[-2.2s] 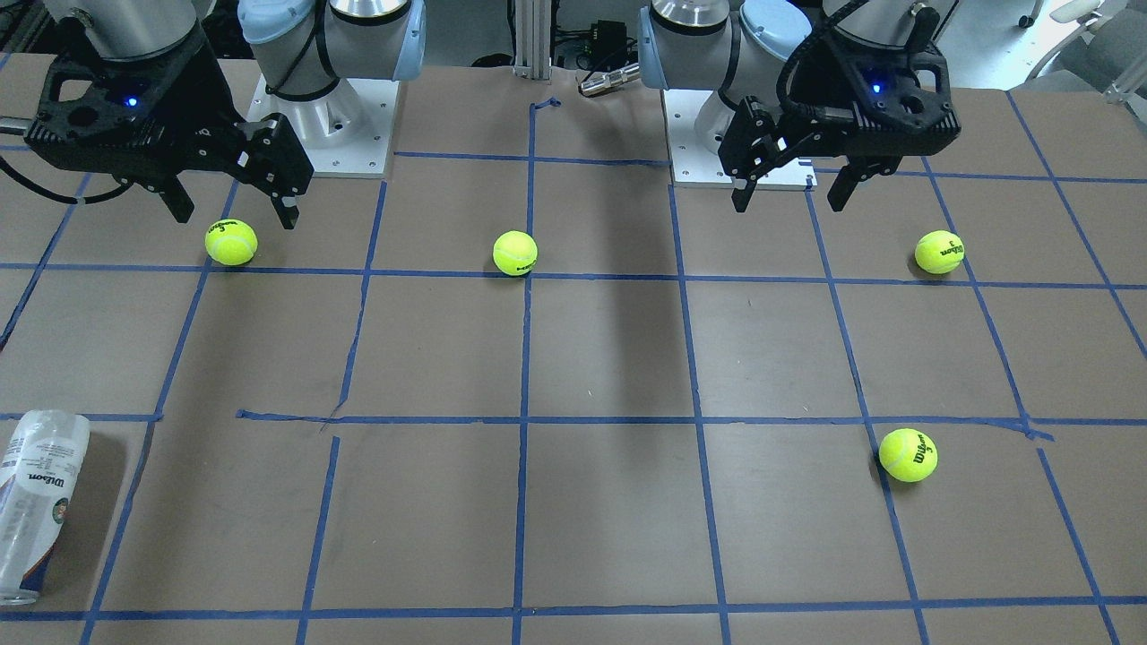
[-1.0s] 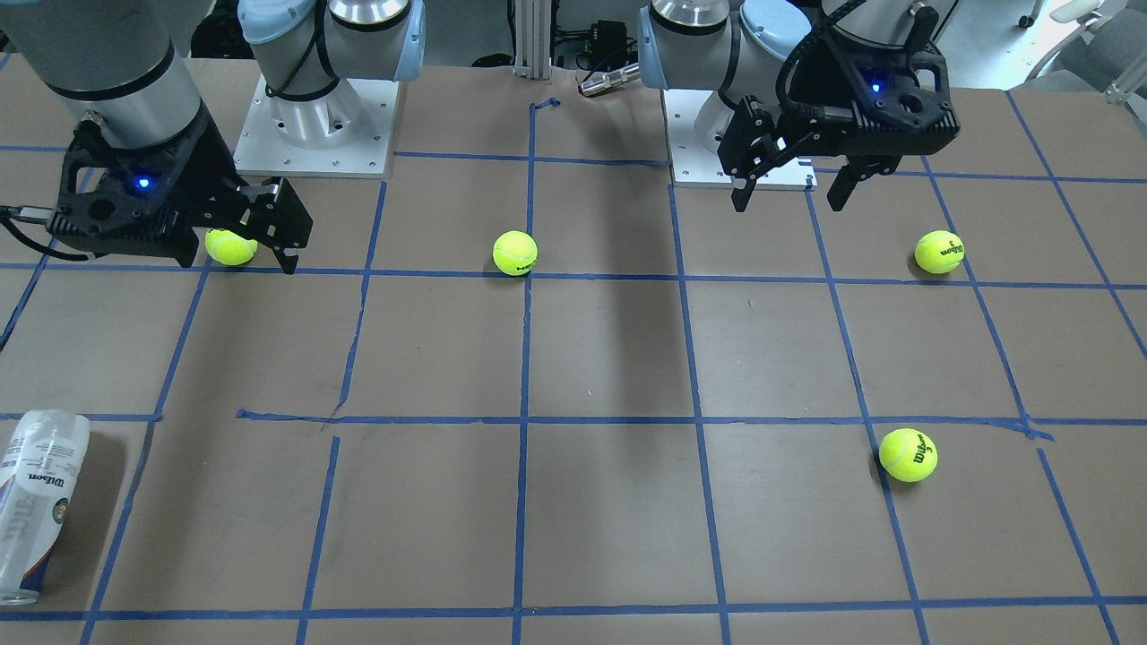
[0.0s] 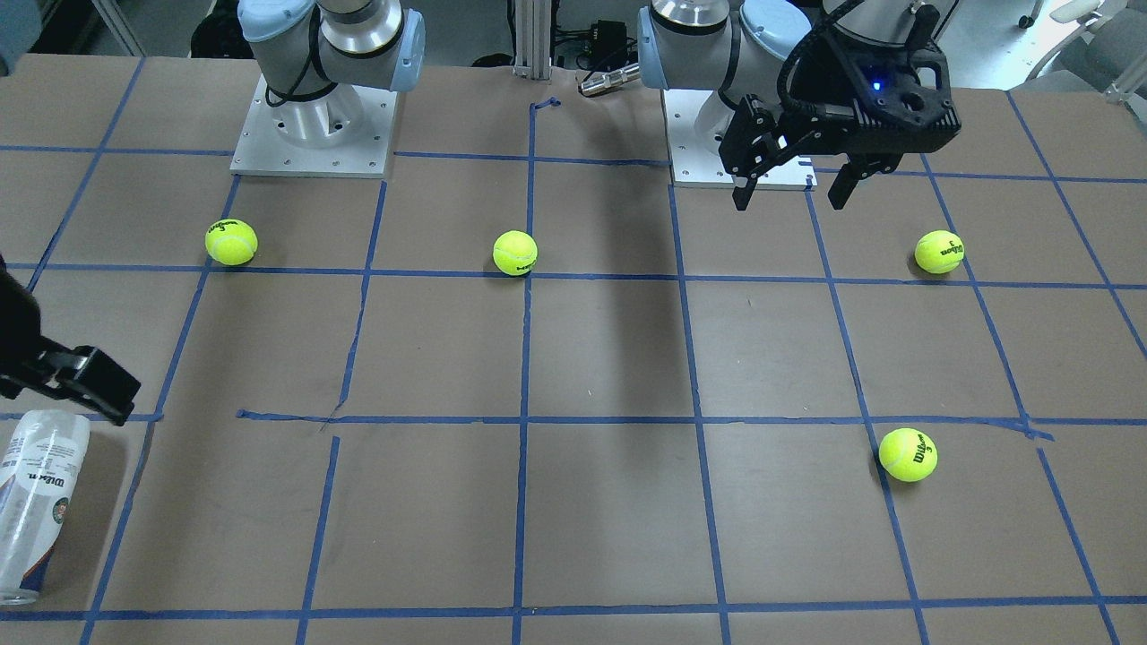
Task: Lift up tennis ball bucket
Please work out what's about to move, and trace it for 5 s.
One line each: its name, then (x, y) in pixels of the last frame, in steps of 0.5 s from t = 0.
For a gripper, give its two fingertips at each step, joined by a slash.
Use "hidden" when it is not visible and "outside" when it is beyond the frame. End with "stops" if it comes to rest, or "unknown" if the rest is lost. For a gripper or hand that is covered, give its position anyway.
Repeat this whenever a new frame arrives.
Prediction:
clear Wilson tennis ball can: (36, 505) (36, 505) (36, 505) (36, 505) (38, 504) (39, 504) (85, 502) (147, 501) (223, 498) (342, 492) (442, 480)
robot's right gripper: (119, 416)/(21, 391) outside outside (14, 596)/outside (39, 592)/outside (45, 589)/outside (34, 586)/outside (108, 573)/(28, 593) (304, 560)/(234, 611) (485, 506)/(446, 565) (541, 473)/(523, 530)

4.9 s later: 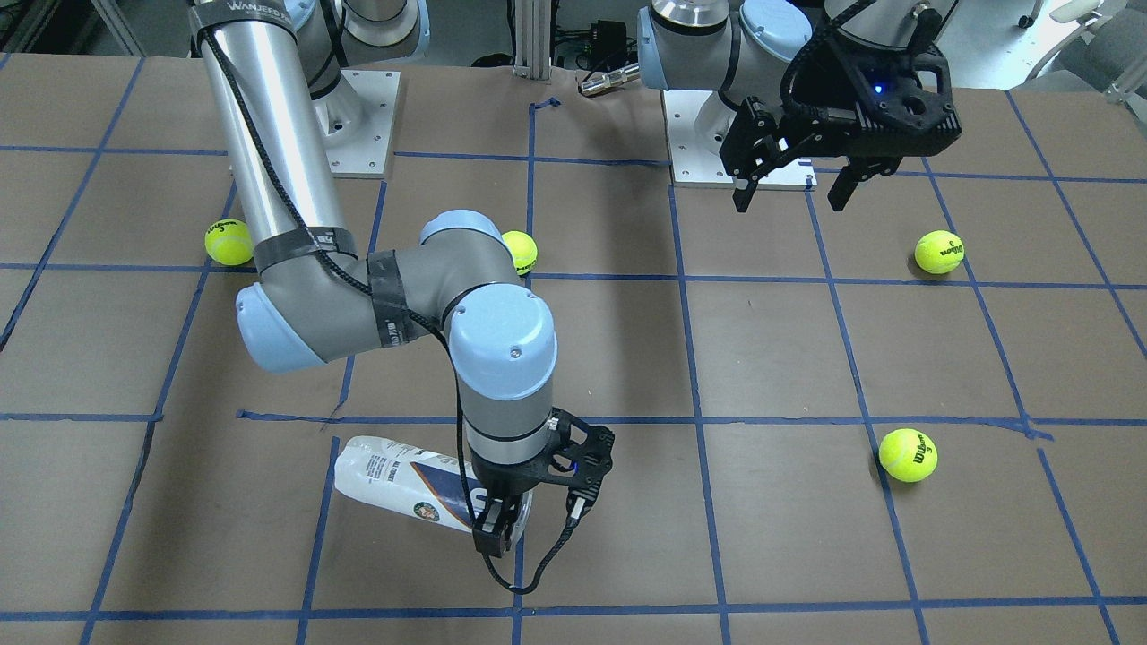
clear Wilson tennis ball can: (427, 487) (478, 462) (533, 434) (573, 414) (590, 408) stops
robot's left gripper: (829, 207)/(742, 208) (832, 206)/(744, 207) (832, 205)/(745, 206) (832, 206)/(745, 207) (832, 206)/(745, 207) (832, 206)/(745, 207) (829, 210)/(742, 210) (799, 261)/(723, 248) (749, 343)/(688, 321) (713, 388)/(667, 362) (675, 402)/(640, 378)
robot's right gripper: (525, 483)/(502, 540) (571, 451)/(560, 505) (614, 419)/(610, 469) (645, 395)/(645, 443) (664, 370)/(666, 428) (630, 396)/(626, 458) (523, 431)/(496, 502) (350, 364)/(280, 435) (292, 263)/(194, 317) (297, 216)/(191, 244) (302, 192)/(201, 201)

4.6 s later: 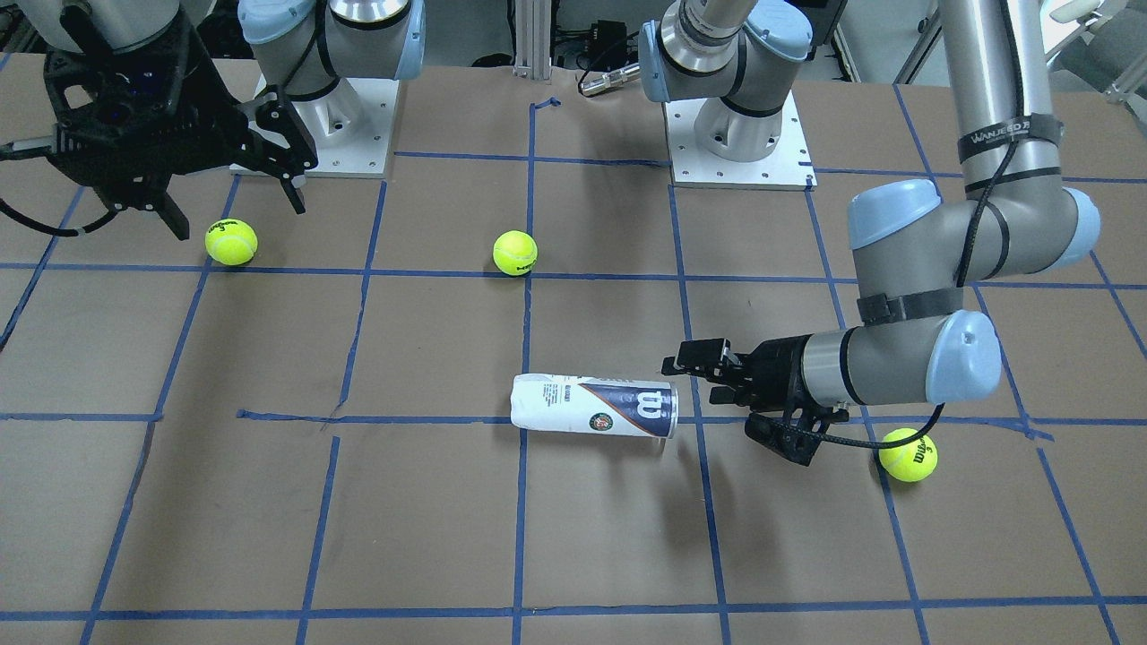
clear Wilson tennis ball can: (595, 407) (589, 405) (582, 404) (575, 396) (571, 384) (598, 388) (627, 417) (653, 454) (631, 466) stops
robot's left gripper: (708, 391)/(664, 365) (669, 403)/(637, 380) (637, 402)/(618, 387) (615, 392)/(613, 390) (591, 363)/(588, 361) (601, 353)/(597, 352) (629, 372)/(624, 372) (629, 422)/(623, 421) (601, 445)/(596, 444) (599, 445)/(592, 444) (631, 438)/(560, 419)
robot's right gripper: (298, 209)/(192, 234) (299, 193)/(199, 201) (263, 193)/(156, 190) (261, 205)/(156, 197) (264, 215)/(160, 207) (270, 218)/(167, 211) (270, 219)/(168, 211) (271, 224)/(169, 216) (275, 222)/(173, 215) (279, 222)/(178, 218) (284, 222)/(182, 223)

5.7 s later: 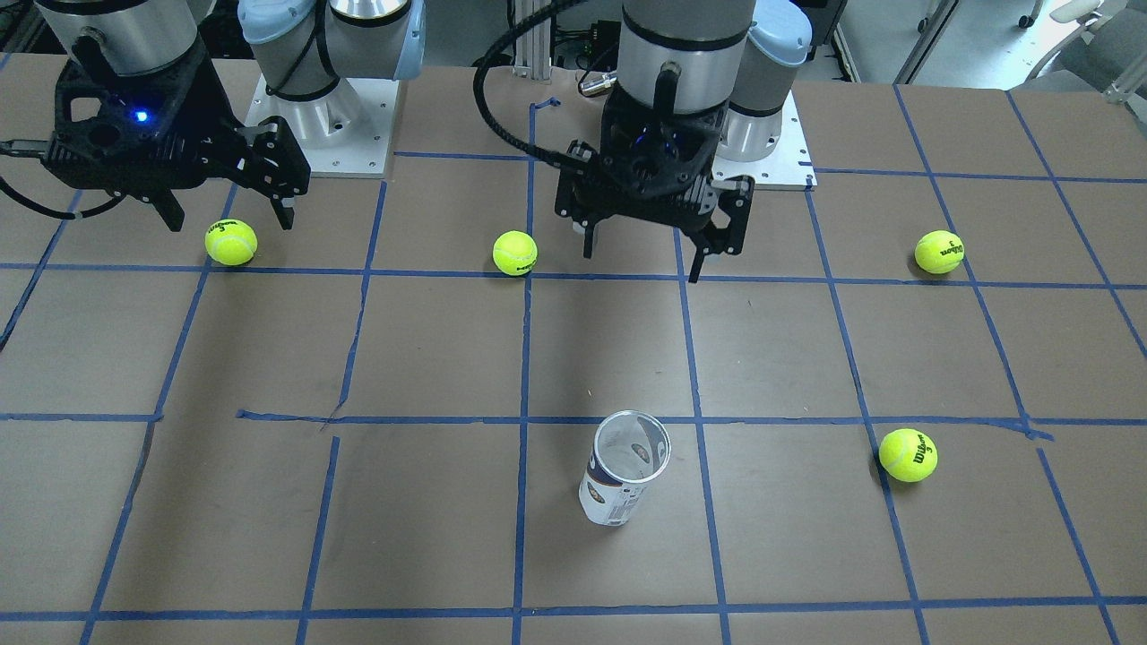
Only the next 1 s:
robot's left gripper: (689, 276)/(594, 254) (727, 215)/(637, 198) (811, 204)/(719, 197)

